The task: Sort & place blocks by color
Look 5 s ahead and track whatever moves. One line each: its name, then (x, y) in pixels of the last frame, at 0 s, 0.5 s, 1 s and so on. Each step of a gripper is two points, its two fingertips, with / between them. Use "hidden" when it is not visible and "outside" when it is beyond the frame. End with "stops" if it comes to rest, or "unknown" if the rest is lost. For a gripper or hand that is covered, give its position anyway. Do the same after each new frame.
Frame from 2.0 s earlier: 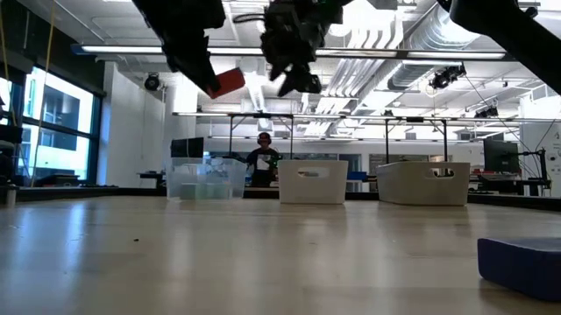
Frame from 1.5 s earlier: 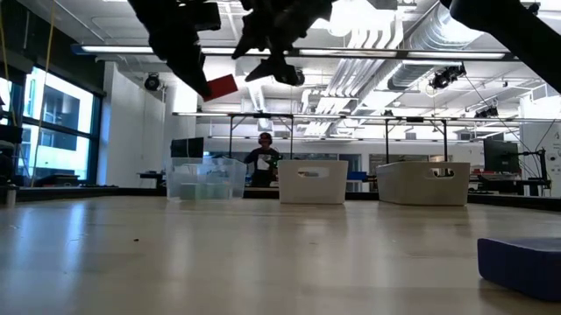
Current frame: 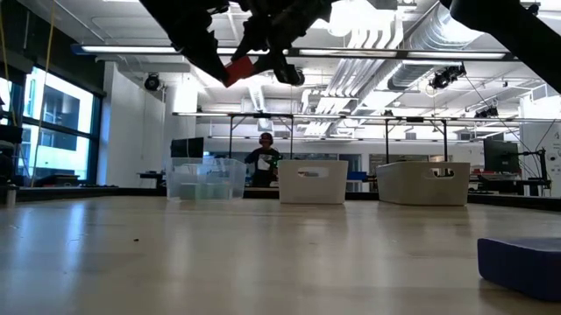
red block: (236, 71) (244, 81) (298, 108) (319, 115) (353, 121) (399, 133) (424, 154) (430, 177) hidden hidden hidden
robot's left gripper: (228, 80)/(228, 80) (229, 79)/(230, 78) (228, 79)/(230, 78) (228, 80)/(230, 78) (228, 79)/(230, 78) (227, 80)/(230, 79) (232, 75)/(237, 73) stops
robot's right gripper: (234, 61)/(241, 73) (243, 71)/(250, 82) (294, 104)/(301, 109) (317, 112)/(322, 113) (350, 119)/(354, 118) (398, 130)/(403, 128) (419, 154)/(426, 154) (424, 173)/(432, 173) (426, 175)/(438, 175) (431, 151)/(442, 151) (439, 142)/(450, 144)

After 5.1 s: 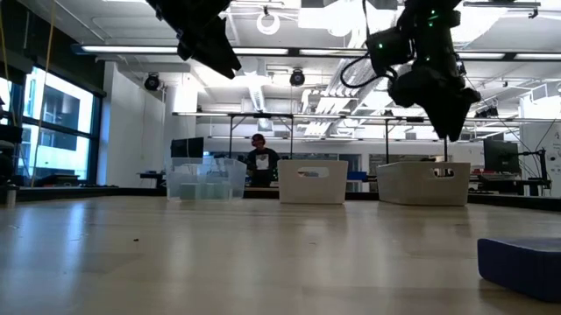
pale green block: hidden hidden hidden hidden hidden hidden hidden hidden (558, 212) (506, 161) (431, 122)
robot's right gripper: (444, 139)/(454, 142) (476, 127)/(476, 132) (523, 121)/(505, 130) outside/(537, 146) outside outside outside outside outside (506, 166)/(496, 168) (360, 102)/(363, 108)

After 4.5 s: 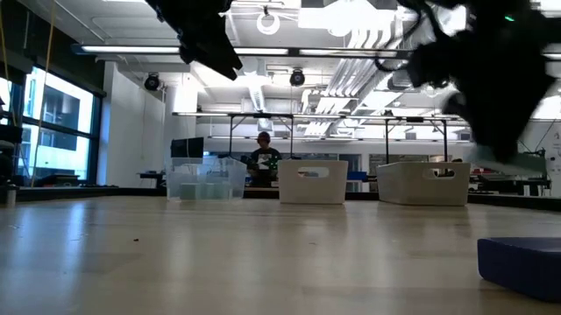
pale green block: (506, 161) (431, 122) (356, 83) (280, 44) (275, 35) (270, 26) (267, 20) (267, 21) (270, 29) (272, 31) (272, 33)
robot's left gripper: (236, 74)/(240, 69) (237, 79)/(242, 70) (254, 52)/(255, 39) (260, 24)/(256, 9) (261, 18)/(255, 1) (265, 11)/outside (268, 16)/(264, 0) (272, 15)/outside (273, 13)/(272, 9) (273, 13)/(273, 13) (274, 14)/(274, 14)
robot's right gripper: (506, 166)/(496, 168) (360, 102)/(363, 108) (295, 66)/(300, 75) (275, 37)/(278, 47) (267, 18)/(270, 30) (263, 9)/(266, 21) (262, 9)/(265, 21) (262, 9)/(265, 21) (264, 14)/(267, 26) (265, 17)/(268, 30) (264, 15)/(270, 34)

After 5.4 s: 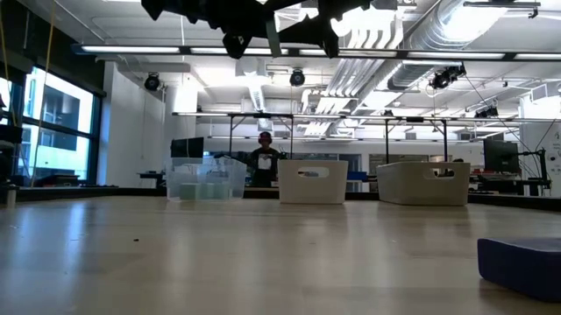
pale green block: (273, 37) (266, 56) (237, 104) (214, 145) (203, 169) (201, 179) (205, 184) (208, 188) stops
robot's left gripper: (273, 18)/(273, 18) (268, 38)/(268, 38) (237, 100)/(237, 100) (218, 138)/(218, 138) (211, 160)/(211, 160) (209, 165)/(210, 165) (206, 162)/(211, 162) (205, 127)/(211, 122) (205, 90)/(211, 79) (200, 74)/(205, 59) (188, 62)/(195, 42)
robot's right gripper: (263, 12)/(272, 38) (269, 29)/(280, 55) (269, 32)/(281, 57) (270, 36)/(283, 60) (270, 37)/(283, 61) (272, 34)/(283, 62) (286, 17)/(294, 54) outside/(332, 32) outside/(400, 29) (550, 23)/(471, 94) outside/(546, 192)

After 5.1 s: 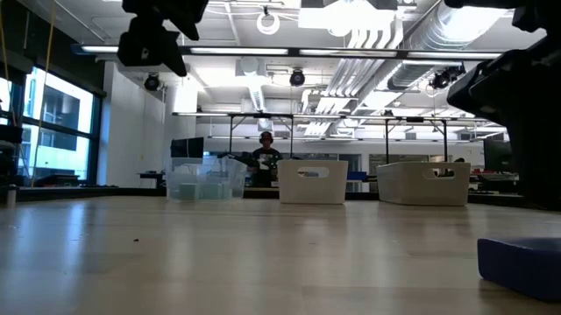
dark purple block: (533, 267) (533, 267) (529, 263) (474, 222) (360, 185) (285, 149) (291, 129) (300, 134) (307, 152) (310, 164) (313, 177)
robot's left gripper: (187, 61)/(195, 42) (186, 59)/(194, 39) (187, 60)/(195, 40) (196, 69)/(204, 53) (206, 86)/(213, 75) (205, 97)/(212, 91) (203, 102)/(208, 98) stops
robot's right gripper: outside/(545, 201) outside outside outside/(543, 233) (382, 189)/(373, 186) (295, 146)/(295, 145) (288, 119)/(291, 119) (306, 128)/(311, 128) (307, 161)/(313, 161) (312, 180)/(318, 179) (309, 179)/(320, 179)

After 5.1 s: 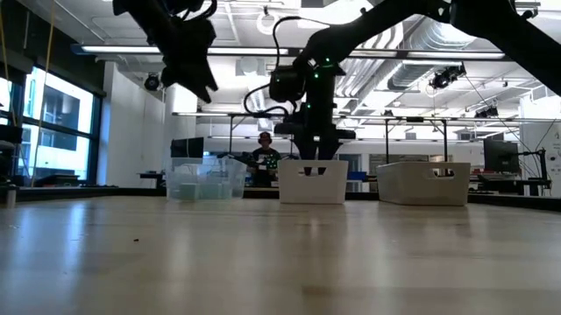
robot's left gripper: (209, 98)/(214, 93) (214, 50)/(217, 39) (173, 62)/(174, 51) (157, 88)/(157, 78) (155, 99)/(155, 88) stops
robot's right gripper: (309, 176)/(321, 176) (296, 131)/(306, 132) (275, 76)/(285, 81) (277, 53)/(286, 58) (282, 34)/(290, 40) (314, 36)/(321, 43) (375, 29)/(379, 40) (413, 38)/(412, 51) (434, 52)/(427, 66) (440, 81)/(432, 96) (440, 82)/(432, 96)

